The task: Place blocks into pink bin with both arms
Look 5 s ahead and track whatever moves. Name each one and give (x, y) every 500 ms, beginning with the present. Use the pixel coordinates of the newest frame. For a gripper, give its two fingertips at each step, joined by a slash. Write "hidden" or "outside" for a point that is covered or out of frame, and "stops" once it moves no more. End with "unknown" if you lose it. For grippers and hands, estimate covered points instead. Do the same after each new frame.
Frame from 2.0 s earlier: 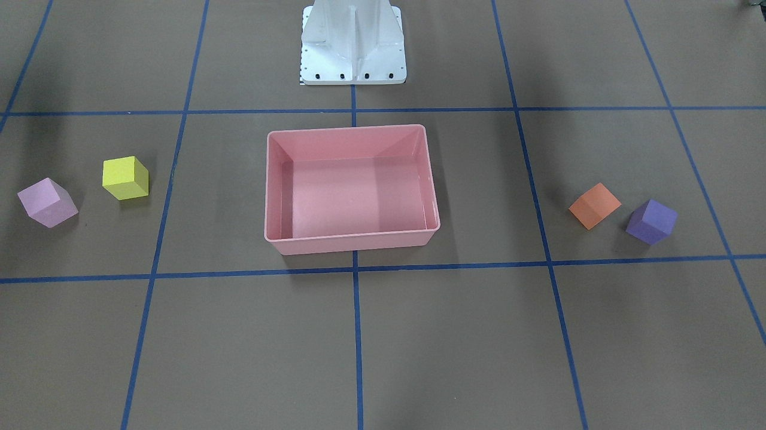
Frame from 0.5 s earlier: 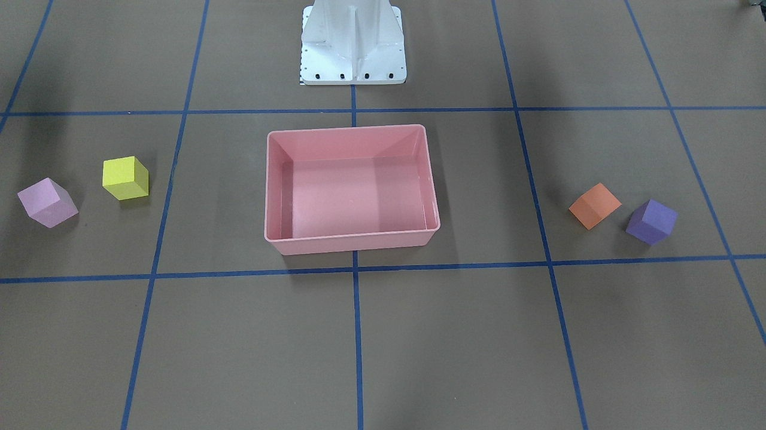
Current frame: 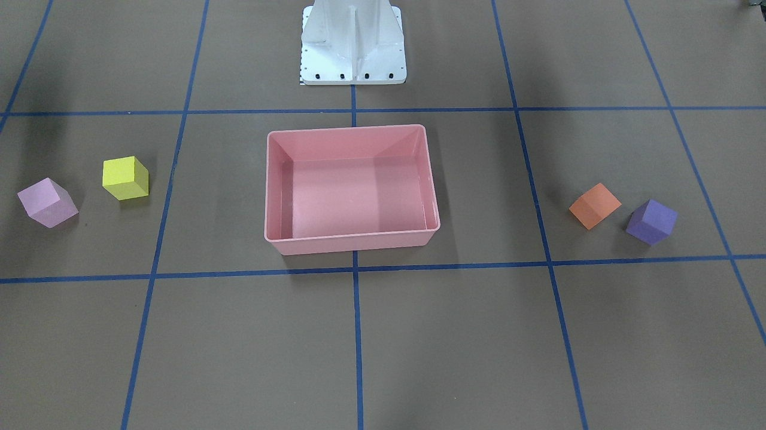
robot's right gripper: outside outside outside outside outside (23, 189)/outside (40, 197)/(14, 174) (43, 204)/(21, 178) (46, 212)/(25, 186) (49, 213)/(28, 186) (54, 211)/(32, 184)

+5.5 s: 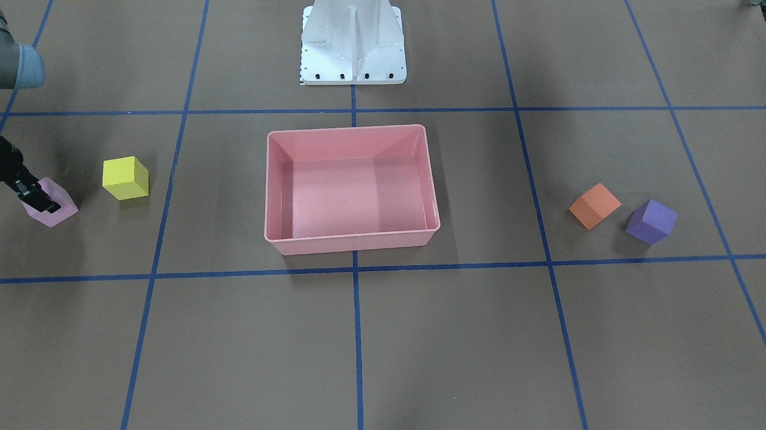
light pink block: (48, 202) (73, 202) (204, 199) (254, 193) (286, 186) (319, 179) stops
orange block: (595, 205) (595, 205) (595, 205) (595, 205) (595, 205) (595, 205) (595, 205) (595, 205) (590, 205) (585, 204) (552, 195)
robot's left gripper: outside outside outside outside outside/(742, 127) (729, 144)/(691, 150) (656, 168)/(620, 182) (628, 183)/(594, 200) (615, 193)/(584, 210) (606, 199)/(585, 211) (560, 185)/(541, 196)
robot's right gripper: (56, 209)/(39, 188) (81, 205)/(65, 190) (218, 202)/(196, 187) (314, 175)/(293, 163) (326, 177)/(305, 165) (333, 176)/(299, 158) (294, 180)/(258, 160) (248, 190)/(211, 169) (238, 192)/(201, 172) (228, 195)/(191, 174) (172, 196)/(131, 179)

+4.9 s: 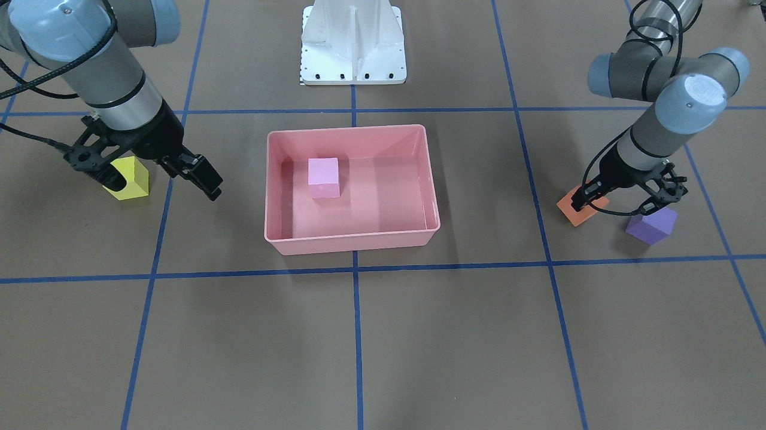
yellow block: (126, 178) (126, 178) (126, 178) (126, 178) (126, 178) (126, 178) (126, 178) (126, 178) (126, 176) (128, 173) (153, 178)
orange block: (582, 203) (479, 175) (440, 174) (407, 174) (379, 175) (366, 179) stops
robot's left gripper: (579, 190)/(560, 200) (498, 169)/(478, 182) (428, 156)/(407, 168) (401, 162)/(380, 174) (396, 164)/(372, 176) (401, 161)/(366, 179) (403, 163)/(367, 181) (404, 164)/(368, 182) (429, 169)/(391, 187) (507, 162)/(467, 172) (576, 161)/(533, 166)
robot's right gripper: (191, 197)/(152, 178) (128, 193)/(85, 182) (109, 181)/(64, 177) (107, 175)/(61, 174) (127, 168)/(82, 170) (132, 166)/(87, 173) (135, 168)/(91, 175) (140, 169)/(96, 176) (142, 173)/(110, 178) (143, 165)/(116, 171) (210, 167)/(180, 170)

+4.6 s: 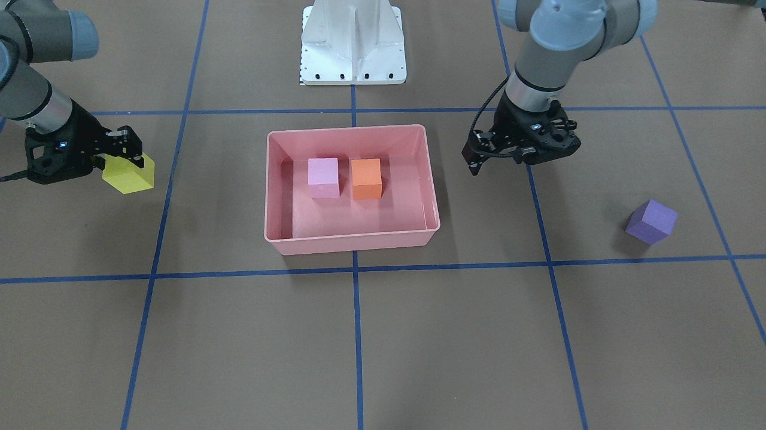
yellow block: (128, 172) (179, 179) (311, 183) (328, 201) (325, 203) (327, 213) stops
dark purple block: (651, 222) (651, 222) (651, 222) (651, 222) (651, 222) (651, 222) (651, 222) (651, 222) (651, 222) (610, 219) (545, 213)
robot's left gripper: (521, 161)/(480, 170) (587, 162)/(544, 166) (640, 170)/(596, 173) (661, 178)/(617, 182) (669, 182)/(625, 188) (686, 194)/(647, 210) (682, 210)/(653, 232) (681, 210)/(656, 235) (680, 214)/(658, 238) (662, 222)/(650, 237) (592, 220)/(581, 237)
robot's right gripper: (145, 166)/(117, 172) (232, 164)/(202, 166) (327, 181)/(299, 179) (340, 197)/(313, 195) (336, 200)/(309, 198) (340, 193)/(296, 190) (323, 187)/(278, 185) (322, 184)/(277, 182) (321, 183)/(276, 182) (300, 182)/(255, 179) (239, 189)/(194, 185)

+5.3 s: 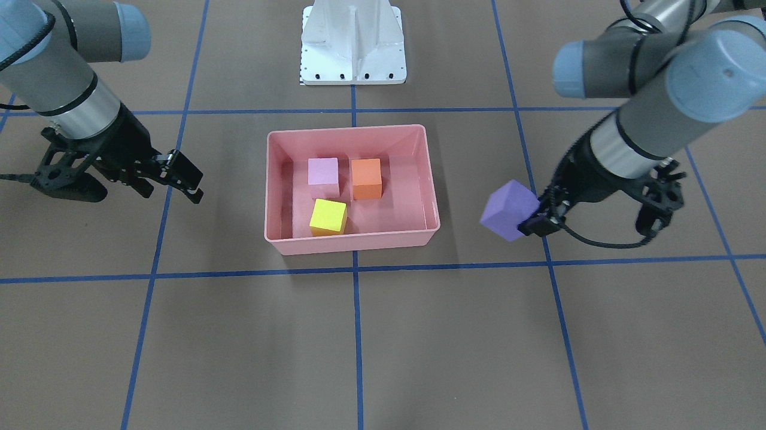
dark purple block: (511, 210) (449, 194) (394, 183) (399, 208) stops
robot's left gripper: (539, 211)/(527, 230) (423, 180)/(408, 196) (419, 179)/(404, 194) (427, 171)/(400, 199) (496, 146)/(462, 163) (637, 133)/(592, 134) outside/(727, 142) outside/(762, 148) outside/(765, 156) outside outside
robot's right gripper: (199, 199)/(153, 195) (144, 209)/(97, 204) (139, 210)/(91, 205) (134, 209)/(87, 204) (79, 201)/(32, 193) outside outside outside outside outside outside

